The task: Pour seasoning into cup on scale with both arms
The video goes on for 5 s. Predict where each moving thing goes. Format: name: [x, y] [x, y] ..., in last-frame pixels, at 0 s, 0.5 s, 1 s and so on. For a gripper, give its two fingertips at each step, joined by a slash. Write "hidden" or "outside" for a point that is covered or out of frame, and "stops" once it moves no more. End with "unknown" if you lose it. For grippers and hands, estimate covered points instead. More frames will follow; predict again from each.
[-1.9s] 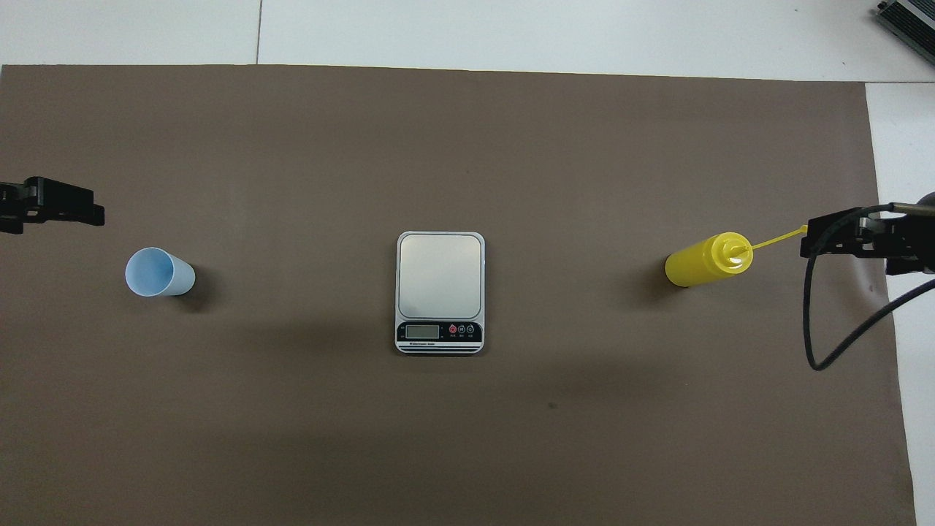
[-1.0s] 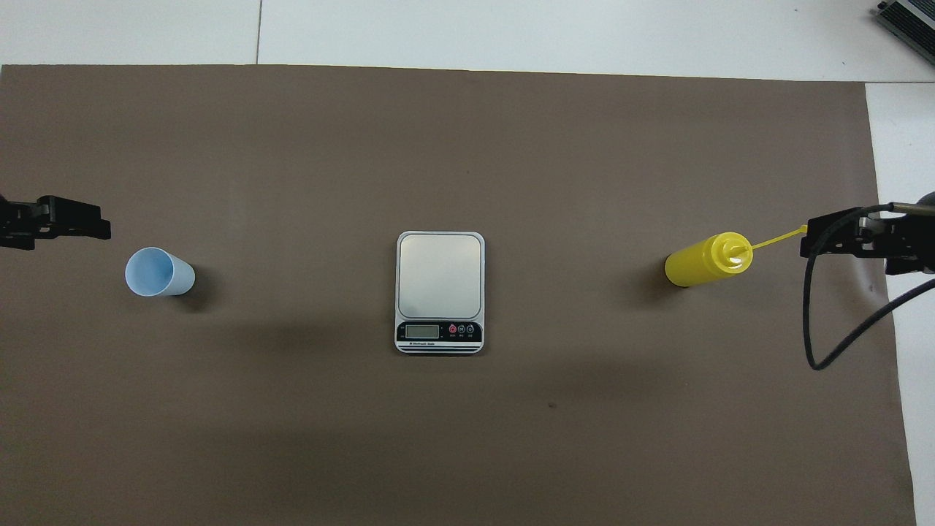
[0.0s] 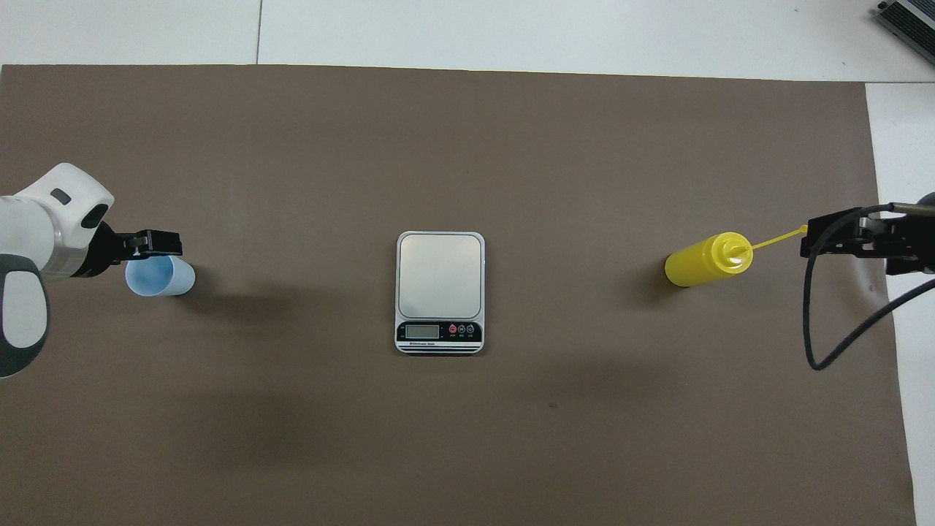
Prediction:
blue plastic cup: [159, 273] [159, 273] [159, 273] [159, 273] [159, 273] [159, 273] [159, 273] [162, 273] [170, 257] [202, 249] [259, 254]
robot's left gripper: [169, 250]/[109, 259] [181, 255]/[124, 264] [194, 270]/[139, 278] [202, 272]/[148, 279] [201, 271]/[155, 278] [201, 275]/[164, 280] [193, 276]/[168, 279] [181, 275]/[175, 275] [172, 258]/[170, 258] [224, 239]/[222, 240] [281, 243]/[279, 244]

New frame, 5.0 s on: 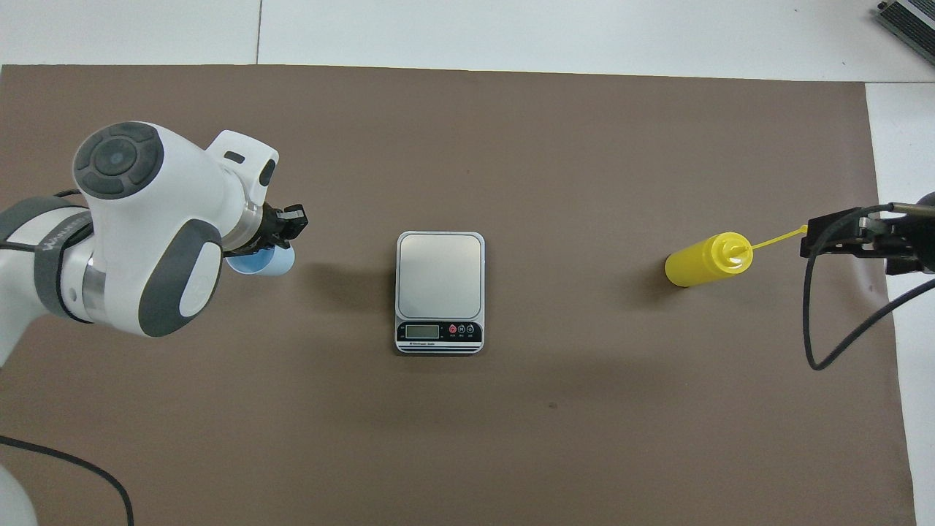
blue plastic cup: [260, 254] [289, 262] [345, 276] hidden hidden hidden hidden hidden hidden hidden hidden
robot's left gripper: [282, 244]/[280, 244] [320, 259]/[318, 260] [362, 263]/[360, 265] [402, 258]/[400, 259] [421, 252]/[419, 253] [429, 250]/[427, 251] [432, 251]/[431, 252] [438, 250]/[437, 251] [444, 253]/[443, 254] [452, 248]/[434, 262] [452, 238]/[428, 256]

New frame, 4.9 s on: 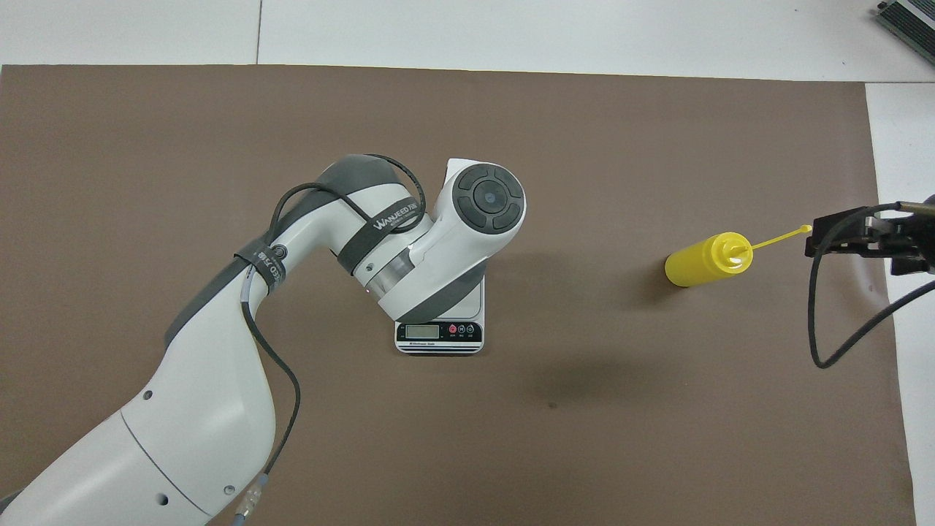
robot's left gripper: [453, 240]/[430, 258] [452, 234]/[428, 252] [429, 231]/[402, 248] [341, 218]/[304, 230] [246, 208]/[205, 217] [116, 223]/[69, 227] [151, 259]/[108, 262] [107, 272]/[61, 280] [80, 276]/[21, 287] [111, 255]/[36, 265] [110, 245]/[23, 255]
robot's right gripper: [895, 263]/[815, 247] [893, 263]/[812, 250] [889, 256]/[811, 257] [894, 244]/[832, 264] [882, 244]/[837, 280] [858, 252]/[826, 297] [834, 251]/[811, 301] [793, 254]/[773, 302] [745, 259]/[729, 304] [728, 254]/[714, 301] [713, 245]/[697, 291]

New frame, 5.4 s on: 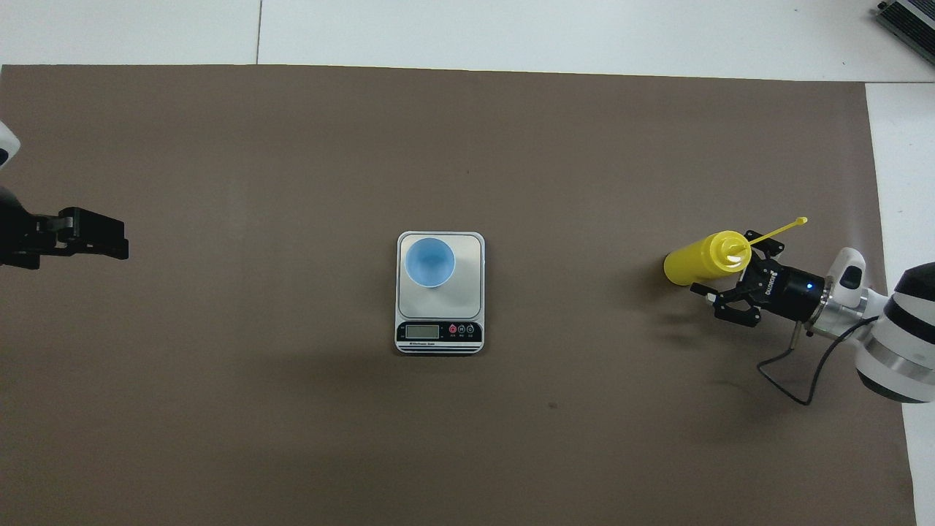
yellow squeeze bottle: [707, 259] [707, 259] [704, 257] [687, 245] [651, 220] [597, 206] [567, 213] [536, 222] [522, 228] [510, 239] [510, 240]
robot's right gripper: [708, 239]/[690, 283] [704, 238]/[686, 281] [693, 242]/[683, 269] [672, 235]/[663, 260] [647, 209]/[635, 232] [589, 197]/[572, 219] [541, 210]/[524, 233] [534, 208]/[519, 233] [525, 211]/[512, 237] [518, 226]/[508, 253] [523, 230]/[514, 258]

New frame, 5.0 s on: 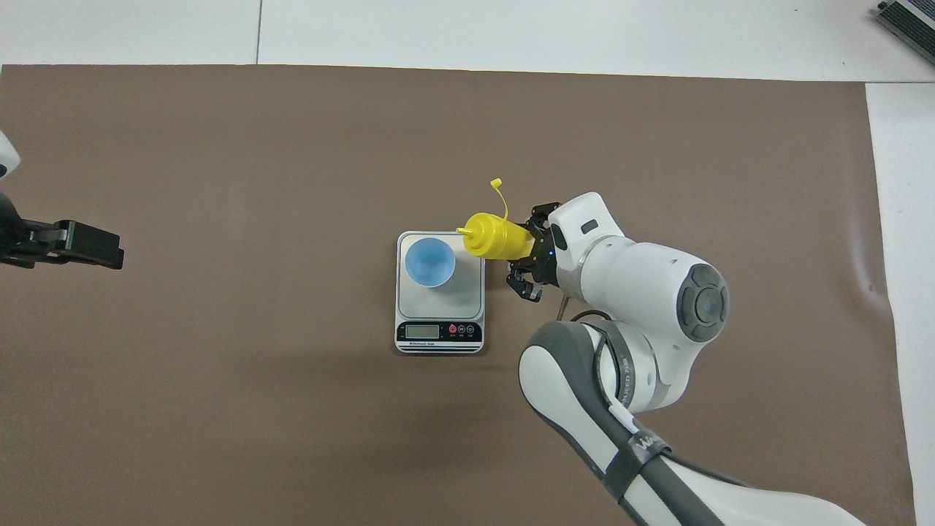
yellow squeeze bottle: [510, 240] [516, 243] [535, 244] [532, 250] [531, 251] [530, 249] [525, 246] [521, 248] [519, 251] [522, 246] [527, 240]
robot's right gripper: [523, 230]/[514, 258] [540, 227]/[530, 254] [544, 227]/[536, 255] [538, 231]/[532, 259] [538, 233]/[533, 260] [537, 230]/[534, 255] [530, 228]/[528, 252] [526, 230]/[525, 253] [528, 231]/[527, 253] [528, 231]/[527, 253] [534, 216]/[531, 238]

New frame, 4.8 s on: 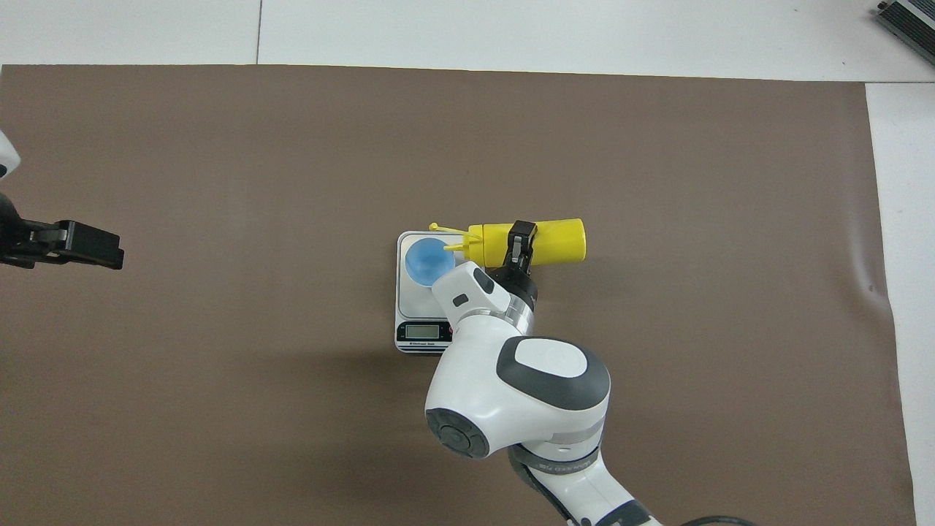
yellow squeeze bottle: [524, 243] [530, 236] [541, 228] [564, 221] [594, 206] [605, 195] [607, 190] [605, 178] [615, 164] [647, 158] [680, 166]
robot's right gripper: [530, 224]/[528, 246] [537, 214]/[531, 237] [556, 206]/[546, 229] [581, 199]/[568, 222] [613, 183]/[595, 204] [615, 175]/[593, 195] [619, 173]/[598, 192] [613, 160]/[590, 178] [626, 155]/[603, 174] [659, 152]/[636, 171] [684, 160]/[663, 180]

